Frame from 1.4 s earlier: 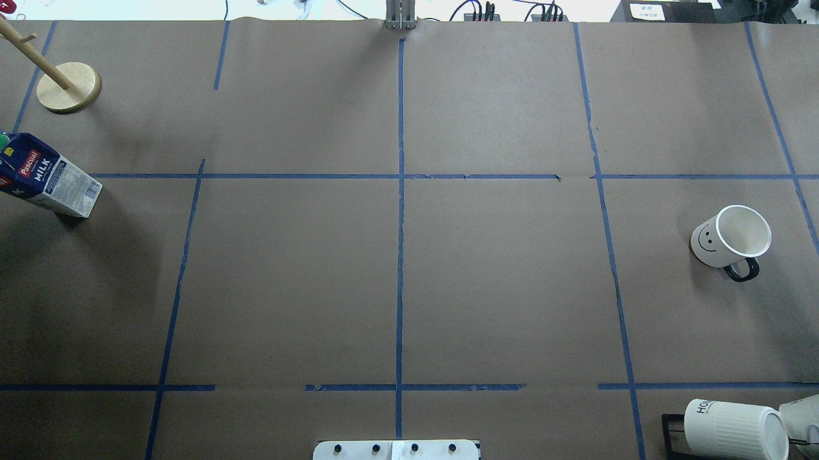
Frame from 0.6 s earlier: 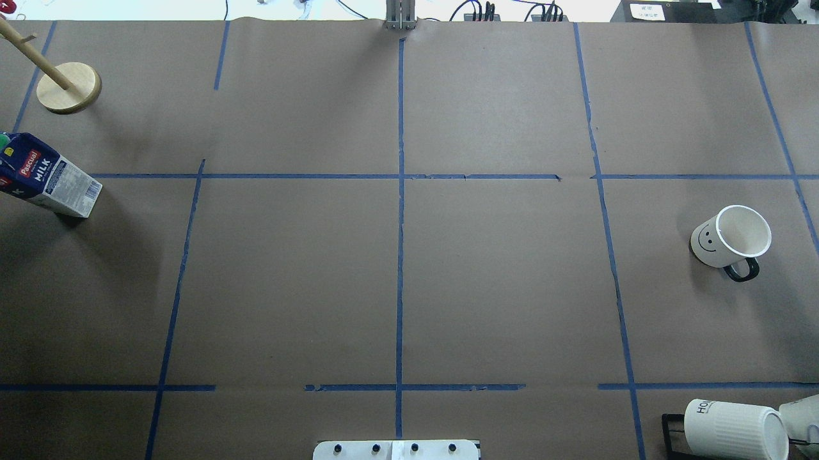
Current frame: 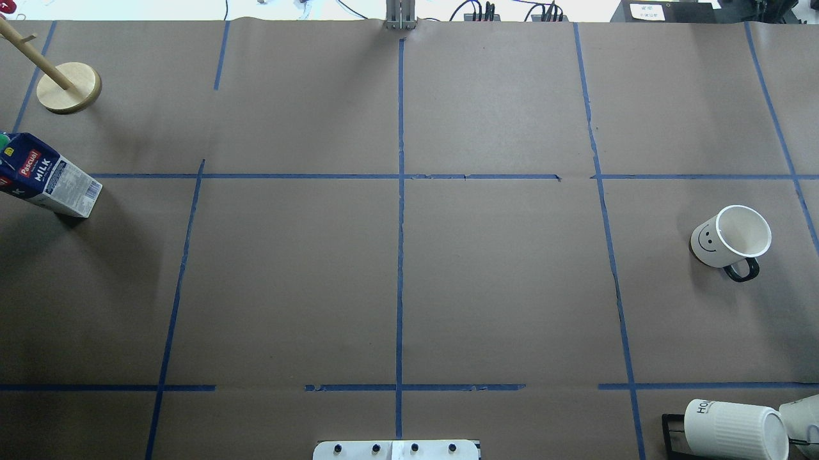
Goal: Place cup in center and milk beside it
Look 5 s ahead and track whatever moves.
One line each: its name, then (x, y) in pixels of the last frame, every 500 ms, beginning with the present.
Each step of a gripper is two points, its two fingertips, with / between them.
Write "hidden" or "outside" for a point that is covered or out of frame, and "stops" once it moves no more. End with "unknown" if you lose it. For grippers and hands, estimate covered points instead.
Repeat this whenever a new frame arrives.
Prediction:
white mug with black handle: (731, 239) (731, 239) (731, 239) (731, 239) (731, 239) (660, 207) (541, 180) (405, 174) (392, 192) (399, 199) (400, 198)
robot's right gripper: outside outside (791, 183)/outside (744, 217)/(787, 216) (740, 230)/(765, 228) (714, 210)/(718, 210) (529, 176)/(532, 177) (422, 178)/(425, 179) (413, 195)/(417, 196) (418, 197)/(424, 199) (464, 157)/(503, 171)

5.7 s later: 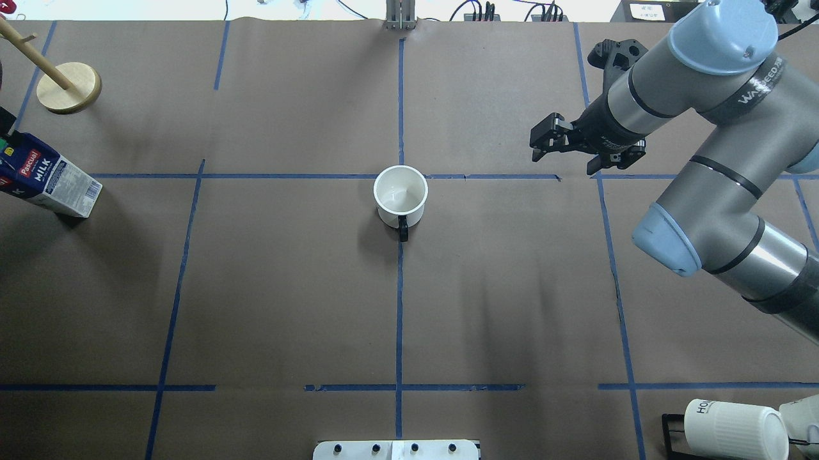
blue and white milk carton: (47, 175) (47, 175) (47, 175) (125, 167) (231, 155) (317, 159) (362, 174) stops
robot's left gripper: outside/(20, 143) outside/(30, 154) outside/(34, 166) (23, 137)/(45, 140) (205, 127)/(227, 126) (320, 151)/(343, 149) (347, 170)/(370, 168) (331, 164)/(384, 159) (293, 126)/(354, 117) (183, 105)/(244, 106) outside/(54, 110)
robot's right gripper: (536, 157)/(585, 169) (536, 158)/(586, 170) (536, 159)/(586, 171) (595, 128)/(645, 141) (682, 115)/(733, 124) (693, 119)/(743, 128) (694, 120)/(744, 129) (694, 120)/(744, 129) (694, 120)/(744, 129) (727, 106)/(778, 115) outside

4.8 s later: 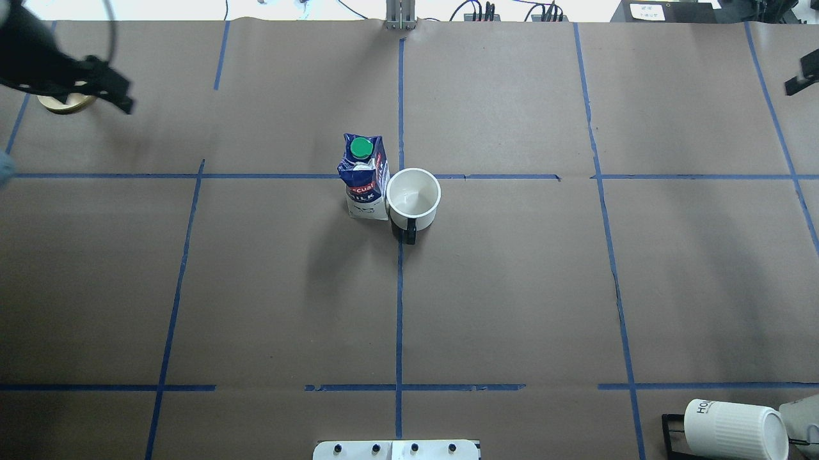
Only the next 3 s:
robot's left gripper: (71, 98)/(130, 107) outside outside outside outside outside outside
robot's right gripper: (787, 91)/outside outside outside outside outside outside outside

